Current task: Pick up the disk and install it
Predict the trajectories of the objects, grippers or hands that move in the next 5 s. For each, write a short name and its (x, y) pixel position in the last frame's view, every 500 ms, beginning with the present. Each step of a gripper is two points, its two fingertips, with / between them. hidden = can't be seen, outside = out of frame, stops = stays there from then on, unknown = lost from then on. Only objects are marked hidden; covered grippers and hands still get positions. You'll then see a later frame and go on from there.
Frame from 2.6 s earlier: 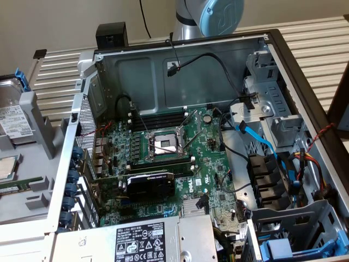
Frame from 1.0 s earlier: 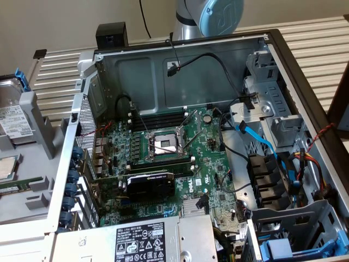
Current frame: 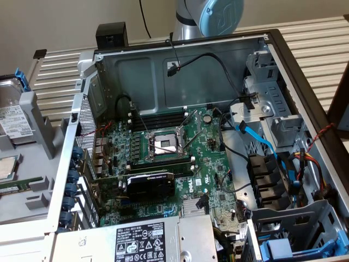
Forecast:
hard disk in blue caddy: (12, 111) (12, 109) (13, 109) (12, 108) (12, 106) (11, 103) (9, 97) (7, 90) (5, 81) (3, 72) (2, 64)

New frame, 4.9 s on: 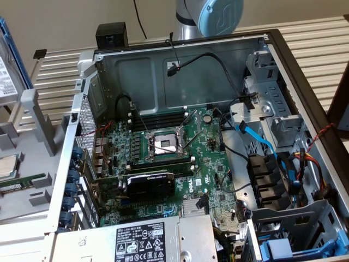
hard disk in blue caddy: (2, 65) (2, 56) (2, 45) (2, 34) (2, 25) (4, 19) (7, 14) (12, 13) (17, 12) (24, 11) (34, 11)

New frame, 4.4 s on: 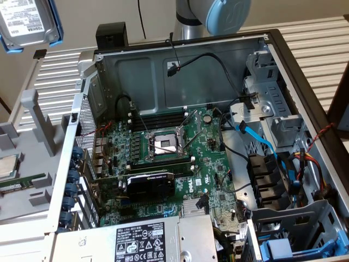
hard disk in blue caddy: (22, 11) (32, 11) (42, 11) (52, 11) (56, 14) (60, 17) (65, 20) (70, 23) (76, 24) (82, 25) (84, 28)

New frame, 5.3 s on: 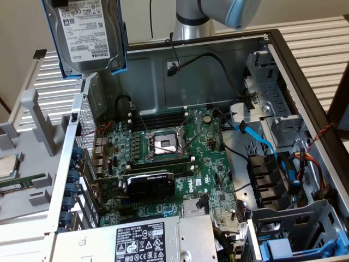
hard disk in blue caddy: (85, 30) (91, 34) (97, 38) (102, 41) (107, 45) (116, 48) (126, 50) (131, 54) (138, 58) (147, 60) (156, 62)
robot gripper: (61, 6)/(64, 1) (66, 10)/(70, 3) (72, 14)/(76, 6) (78, 19)/(82, 10) (85, 23)/(88, 14) (94, 26)/(97, 17) (105, 28)/(107, 19) (111, 34)/(113, 24) (118, 38)/(119, 28) (127, 41)/(128, 31) (137, 44)/(137, 34)

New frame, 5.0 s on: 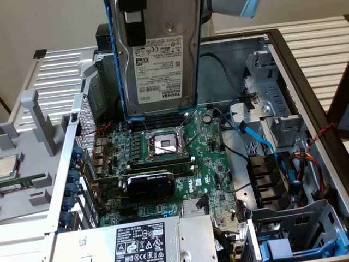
hard disk in blue caddy: (156, 62) (163, 58) (169, 52) (175, 46) (182, 48) (188, 51) (202, 53) (216, 54) (235, 53) (247, 54) (255, 57)
robot gripper: (137, 44)/(137, 34) (143, 36)/(143, 26) (148, 29)/(148, 19) (154, 21)/(154, 11) (161, 21)/(160, 11) (167, 25)/(166, 14) (184, 25)/(181, 15) (200, 26)/(196, 16) (221, 25)/(216, 15) (235, 26)/(229, 15) (244, 27)/(238, 17)

